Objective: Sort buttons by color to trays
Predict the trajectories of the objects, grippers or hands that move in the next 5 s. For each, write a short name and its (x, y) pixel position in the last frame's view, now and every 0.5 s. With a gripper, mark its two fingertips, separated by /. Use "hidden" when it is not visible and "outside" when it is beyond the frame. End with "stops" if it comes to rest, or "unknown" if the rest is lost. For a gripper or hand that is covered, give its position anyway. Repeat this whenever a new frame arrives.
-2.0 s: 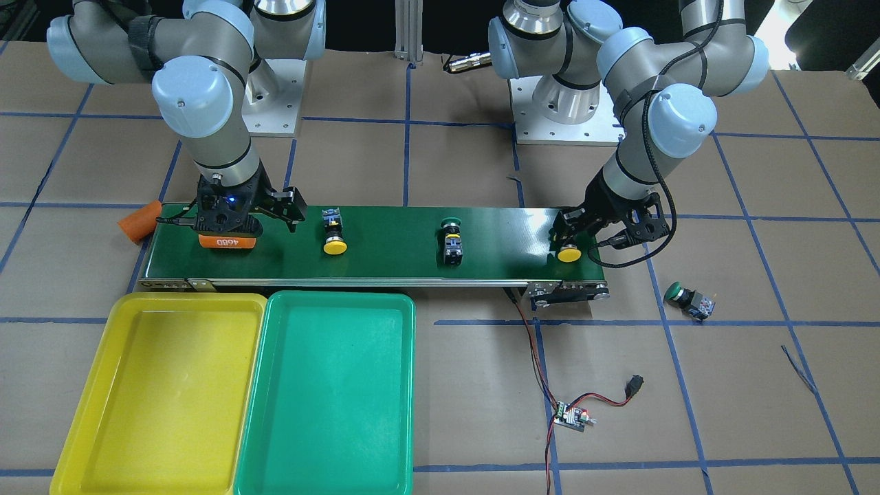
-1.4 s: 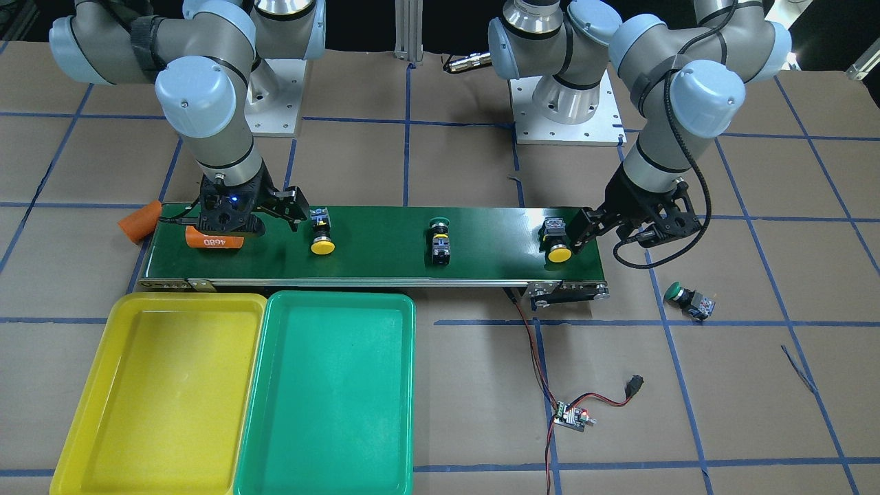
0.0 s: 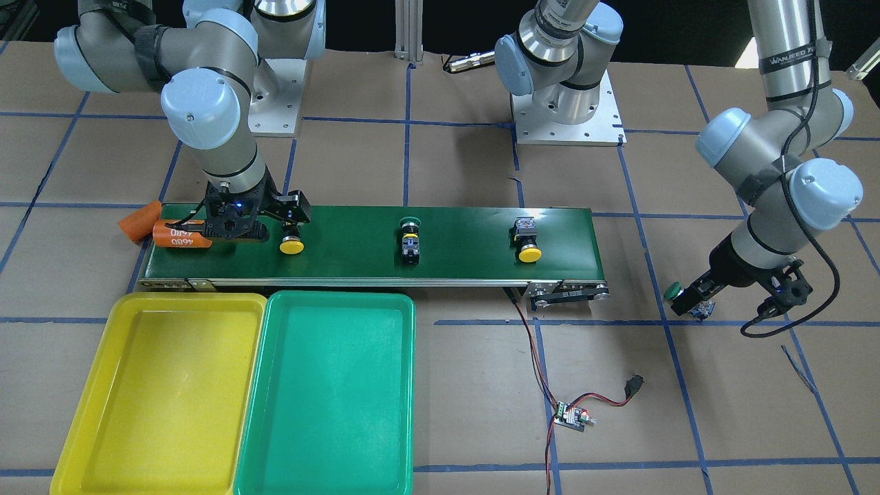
orange cylinder: (181, 235) (171, 234) (161, 233) (148, 232) hidden hidden hidden (93, 250) stops
yellow push button: (290, 232) (282, 232) (275, 232) (252, 255) (214, 310) (190, 358) (194, 374) (198, 386) stops
green push button: (408, 241) (399, 241) (389, 241) (380, 241) (370, 241) (360, 241) (350, 241) (340, 241) (330, 241) (320, 241) (315, 247)
yellow push button: (527, 239) (517, 239) (507, 239) (498, 239) (488, 239) (478, 239) (469, 239) (459, 239) (450, 239) (440, 239) (431, 239)
green push button: (689, 300) (689, 300) (689, 300) (690, 301) (674, 295) (644, 281) (611, 262) (582, 246) (573, 247) (564, 249) (555, 249)
robot's left gripper: (707, 288)/(675, 310) (709, 293)/(677, 316) (714, 294)/(684, 318) (704, 306)/(690, 316) (701, 318)/(683, 323) (642, 291)/(621, 291) (597, 262)/(575, 259) (592, 259)/(571, 255) (606, 260)/(564, 251) (638, 232)/(584, 227) (659, 171)/(600, 168)
robot's right gripper: (296, 228)/(245, 227) (298, 235)/(249, 234) (285, 238)/(263, 237) (273, 243)/(254, 243) (218, 323)/(197, 322) (202, 359)/(177, 359) (227, 347)/(167, 346) (284, 287)/(227, 288) (333, 233)/(282, 233) (340, 233)/(296, 233) (326, 241)/(309, 241)

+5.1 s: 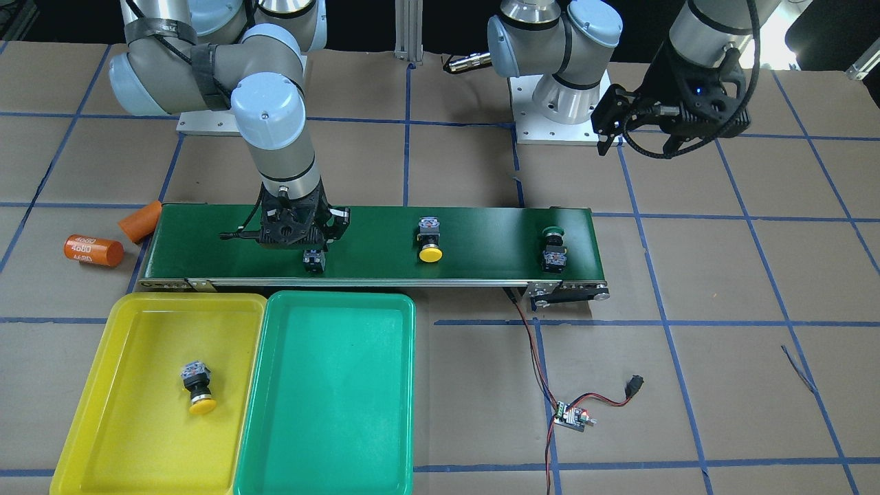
green push button: (314, 249) (288, 327) (276, 386) (299, 397) (322, 408) stops
yellow push button: (429, 239) (420, 239) (411, 239) (401, 239) (392, 239) (380, 239) (369, 239) (359, 239) (349, 239) (340, 239) (314, 265)
green push button: (553, 249) (545, 249) (536, 249) (526, 249) (516, 249) (505, 249) (494, 249) (484, 249) (473, 249) (463, 249) (453, 249)
robot's left gripper: (662, 156)/(602, 153) (659, 134)/(599, 130) (619, 147)/(561, 142) (614, 152)/(556, 146) (636, 150)/(574, 147) stops
robot's right gripper: (324, 249)/(307, 248) (287, 337)/(267, 336) (285, 371)/(254, 368) (298, 354)/(238, 349) (289, 293)/(230, 289) (276, 264)/(214, 272) (283, 292)/(223, 301) (327, 278)/(268, 289) (366, 250)/(313, 255) (363, 242)/(315, 247) (340, 251)/(318, 252)

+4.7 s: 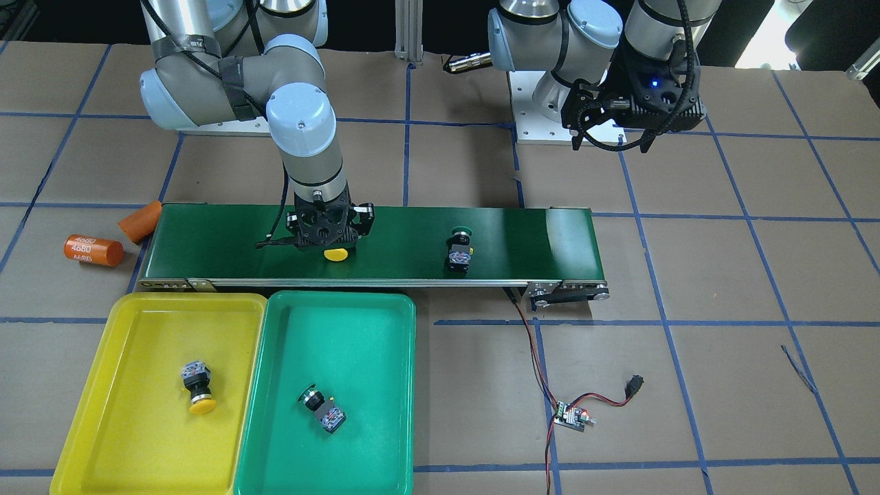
yellow push button: (335, 239) (298, 285) (261, 331) (229, 370) stops
green push button: (459, 249) (449, 249) (438, 249) (427, 249) (417, 249) (407, 249) (397, 249) (388, 249) (379, 249) (373, 249) (367, 249)
robot's right gripper: (354, 243)/(322, 247) (317, 264)/(294, 266) (243, 338)/(217, 339) (247, 361)/(210, 364) (252, 354)/(207, 358) (257, 326)/(211, 330) (272, 273)/(227, 277) (288, 251)/(243, 254) (294, 254)/(242, 257) (333, 246)/(283, 247) (367, 245)/(318, 247)

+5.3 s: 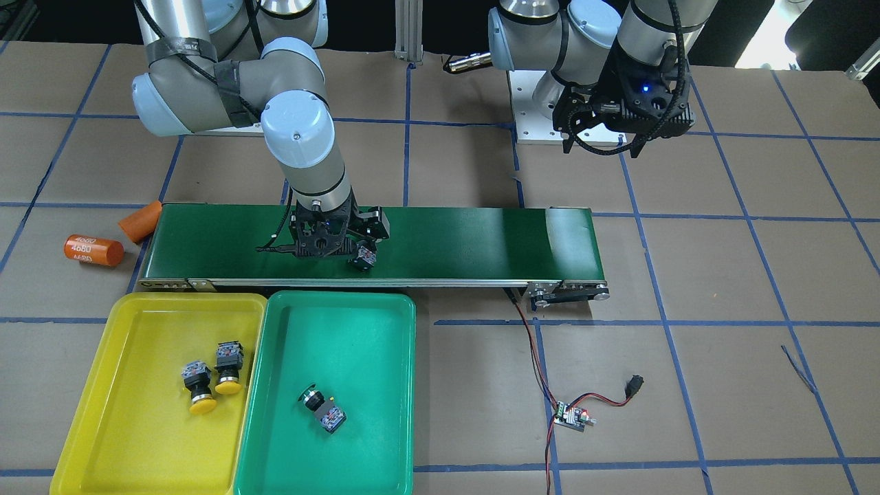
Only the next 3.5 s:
green push button: (364, 249) (360, 262) (355, 276) (354, 310) (359, 374) (360, 392) stops
robot's right gripper: (372, 246)/(323, 248) (381, 255)/(337, 257) (366, 269)/(343, 270) (363, 333)/(337, 334) (370, 351)/(319, 354) (357, 279)/(288, 283) (342, 190)/(268, 193) (333, 182)/(257, 186)

